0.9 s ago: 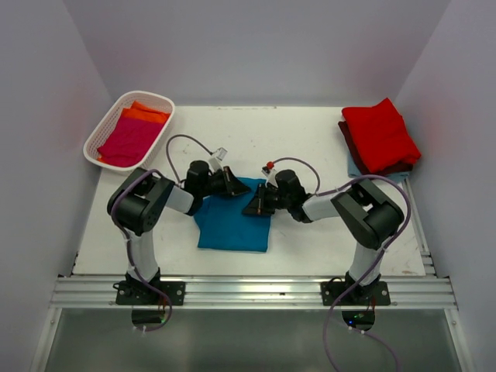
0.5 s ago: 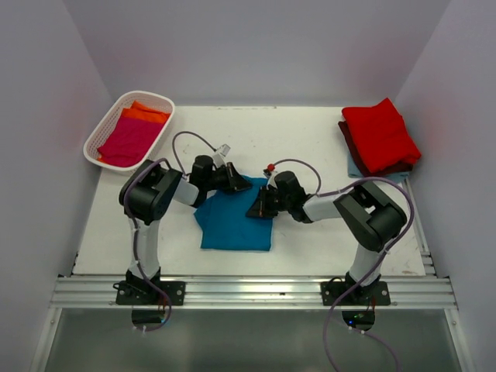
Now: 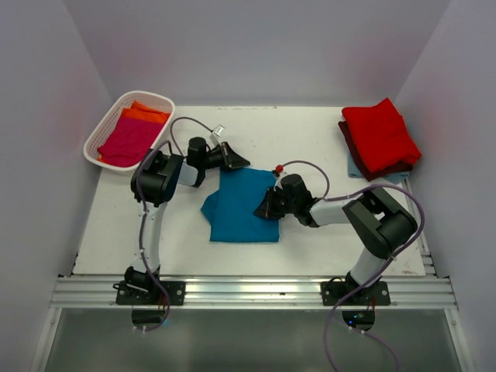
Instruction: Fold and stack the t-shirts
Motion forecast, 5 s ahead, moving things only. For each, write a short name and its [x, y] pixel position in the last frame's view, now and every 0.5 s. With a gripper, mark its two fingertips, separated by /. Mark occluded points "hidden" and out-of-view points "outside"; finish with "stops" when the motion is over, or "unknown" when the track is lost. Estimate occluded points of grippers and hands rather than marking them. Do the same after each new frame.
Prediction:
teal blue t-shirt: [243, 205] [247, 210] [247, 210] [247, 210] [246, 212] [244, 213] [260, 192] [299, 143] [349, 115] [380, 120] [383, 125]
robot's left gripper: [250, 163]/[250, 163] [238, 148]/[238, 148] [241, 202]/[241, 202] [236, 215]/[236, 215] [235, 217]/[235, 217] [235, 217]/[235, 217] [228, 209]/[228, 209] [224, 202]/[224, 202] [221, 206]/[221, 206] [220, 210]/[220, 210] [223, 211]/[223, 211]
robot's right gripper: [255, 215]/[255, 215] [257, 218]/[257, 218] [270, 194]/[286, 197] [271, 203]/[286, 206] [247, 204]/[260, 206] [240, 215]/[241, 215] [261, 187]/[262, 188] [301, 134]/[302, 135] [360, 106]/[361, 108] [387, 114]/[388, 116] [384, 123]/[387, 143]

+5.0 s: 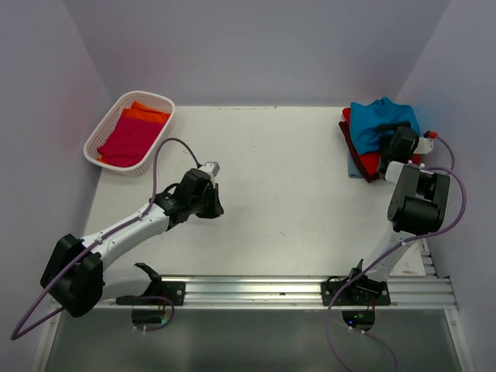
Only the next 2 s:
robot's left gripper: [223, 211]/[223, 211] [223, 210]/[223, 210] [220, 216]/[220, 216] [219, 199]/[219, 199] [181, 163]/[202, 155]
robot's right gripper: [383, 124]/[386, 143] [401, 129]/[402, 131] [383, 122]/[383, 122] [379, 128]/[379, 128] [282, 139]/[299, 141]

